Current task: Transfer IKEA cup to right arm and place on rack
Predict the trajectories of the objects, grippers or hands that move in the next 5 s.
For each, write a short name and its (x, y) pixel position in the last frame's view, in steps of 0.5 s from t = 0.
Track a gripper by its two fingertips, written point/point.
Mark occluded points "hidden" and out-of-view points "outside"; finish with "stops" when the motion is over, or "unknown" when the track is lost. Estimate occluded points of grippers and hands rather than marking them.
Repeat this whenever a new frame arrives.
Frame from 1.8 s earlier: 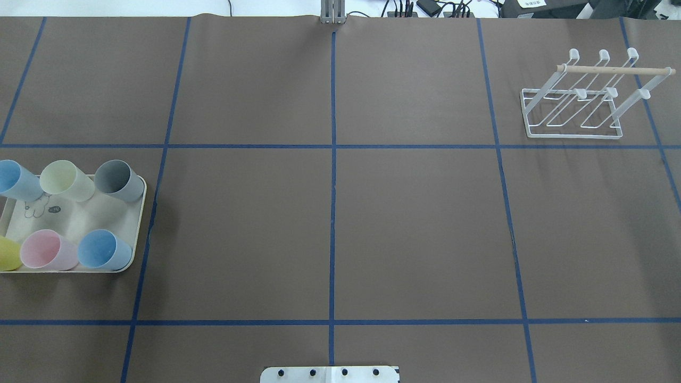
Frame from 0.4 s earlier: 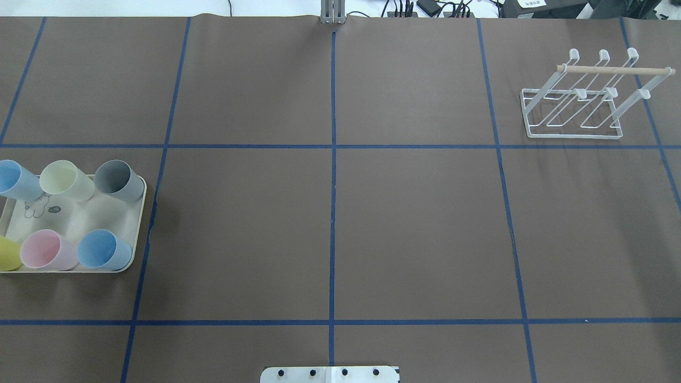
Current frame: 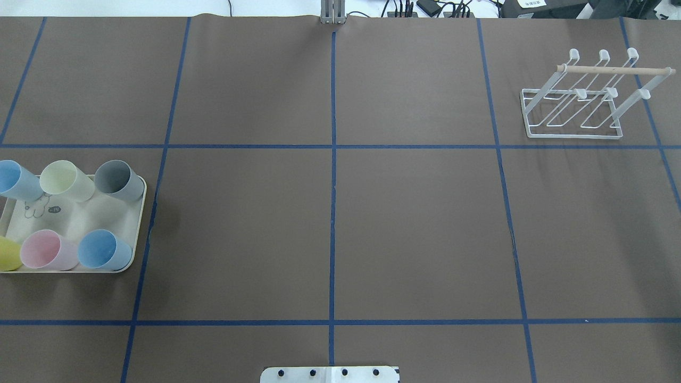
light blue cup: (18, 181) (18, 181) (18, 181) (18, 181) (18, 181) (18, 181) (18, 181) (18, 181) (17, 184) (15, 182) (1, 165)
robot's left gripper: outside outside outside outside outside outside outside outside/(0, 183) outside outside outside
robot's right gripper: outside outside outside (657, 157)/outside (580, 167)/(617, 158) (569, 170)/(605, 161) (569, 171)/(606, 162) (570, 172)/(606, 162) (570, 172)/(607, 162) (563, 166)/(599, 155) (534, 148)/(565, 128)

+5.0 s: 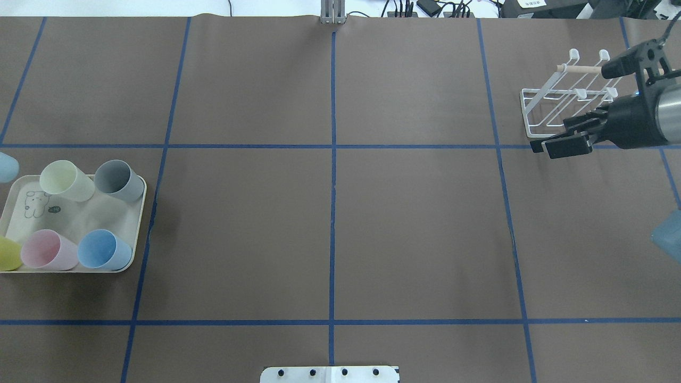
light blue cup: (1, 165) (12, 138) (27, 112) (121, 109) (246, 127) (268, 150) (280, 158) (292, 165) (301, 171) (302, 173) (302, 177)
robot's left gripper: outside outside outside (122, 105)/(122, 105) (215, 130)/(216, 130) (246, 159)/(247, 159) (268, 172)/(268, 172) (273, 173)/(273, 172) stops
robot's right gripper: (534, 147)/(565, 128) (510, 138)/(532, 109) (491, 156)/(507, 121) (420, 176)/(434, 136) (336, 197)/(353, 155) (310, 204)/(328, 158) (305, 205)/(323, 159) (303, 207)/(321, 160) (303, 208)/(320, 161) (302, 205)/(317, 163) (298, 206)/(310, 172)

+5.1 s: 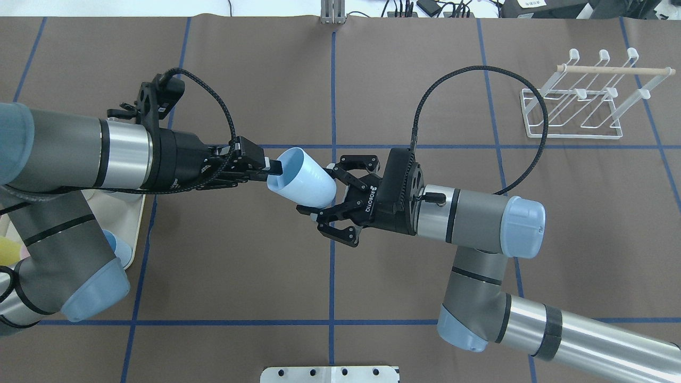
light blue cup: (302, 179) (312, 169) (358, 124) (430, 73) (508, 27) (579, 8) (628, 7) (632, 23) (618, 39) (606, 48) (601, 52)
robot's left gripper: (273, 174)/(280, 169) (237, 164)/(266, 148) (126, 142)/(156, 138) (2, 140)/(35, 155) outside/(0, 170) stops
robot's right gripper: (298, 207)/(311, 173) (306, 200)/(318, 167) (344, 153)/(357, 124) (425, 95)/(438, 64) (531, 43)/(538, 7) outside outside (661, 22)/(641, 0) (648, 39)/(629, 19) (641, 45)/(620, 25) (636, 49)/(614, 31)

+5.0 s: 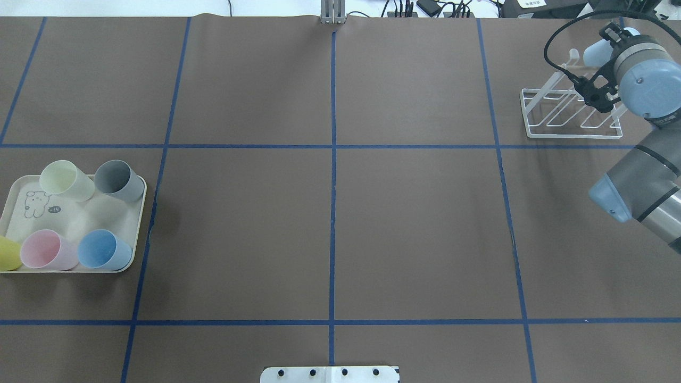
light blue cup: (601, 52) (596, 60) (593, 63) (593, 64) hidden (593, 64) stops
cream white cup: (67, 181) (67, 181) (67, 181) (67, 181) (67, 181) (67, 181) (67, 181) (67, 181) (69, 179) (67, 176) (62, 159)
robot's left gripper: outside outside outside outside outside outside/(9, 161) (18, 158)/(54, 164) (33, 165)/(63, 170) (47, 168)/(55, 169) (47, 167)/(47, 167) (30, 146)/(30, 146)
robot's right gripper: (636, 49)/(614, 31) (640, 50)/(613, 28) (636, 47)/(606, 20) (594, 63)/(591, 20) (539, 95)/(566, 54) (486, 130)/(517, 97) (476, 140)/(506, 108) (475, 141)/(506, 109) (474, 140)/(505, 108) (471, 141)/(501, 108) (451, 149)/(479, 115)

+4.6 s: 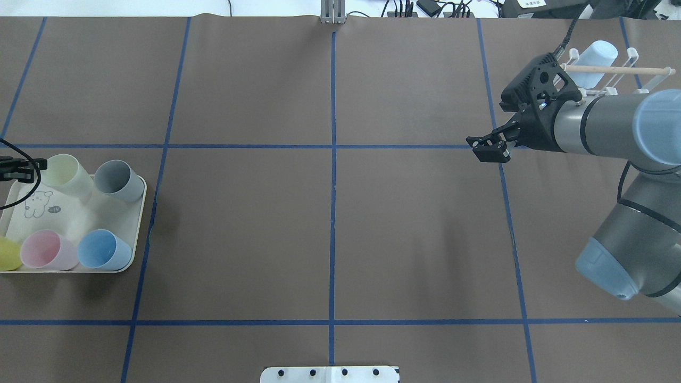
cream white cup: (67, 176) (60, 156) (58, 137) (130, 139) (201, 143) (259, 170) (277, 181) (286, 182) (289, 184) (293, 178) (300, 169)
robot's left gripper: (45, 165)/(46, 165) (26, 142)/(26, 142) (37, 114)/(38, 114) (94, 109)/(95, 109) (171, 132)/(172, 132) (229, 160)/(229, 160) (246, 170)/(246, 170) (256, 173)/(257, 172) (260, 175)/(260, 175) (262, 177)/(262, 177) (259, 179)/(269, 174)
robot's right gripper: (470, 141)/(500, 109) (444, 152)/(471, 117) (369, 179)/(392, 139) (325, 213)/(345, 169) (302, 227)/(319, 179) (300, 226)/(318, 178) (299, 226)/(317, 178) (295, 226)/(313, 178) (292, 225)/(311, 176) (291, 220)/(308, 176) (290, 213)/(304, 178)

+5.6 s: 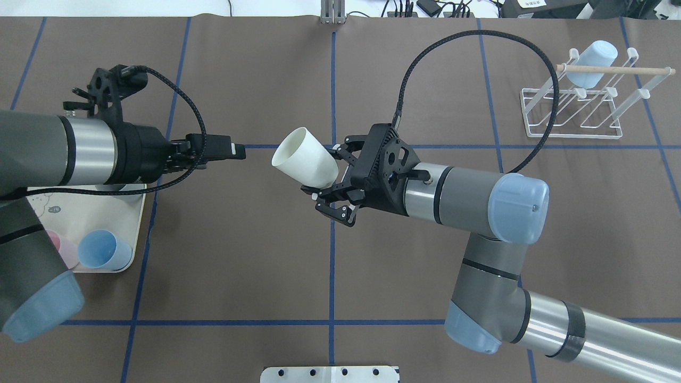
cream white cup: (306, 160) (362, 111) (446, 59) (534, 22) (583, 11) (591, 23) (581, 37) (577, 46) (569, 56) (561, 67) (561, 67)
robot's left gripper: (209, 163)/(244, 153) (79, 128)/(125, 138) outside outside outside outside outside outside stops
robot's right gripper: (304, 189)/(319, 156) (360, 142)/(374, 110) (460, 82)/(464, 46) (570, 19)/outside (632, 13)/outside (628, 23)/(606, 0) (618, 34)/(596, 13) (611, 44)/(589, 24) (607, 52)/(584, 34) (608, 58)/(576, 33) (592, 42)/(565, 10)

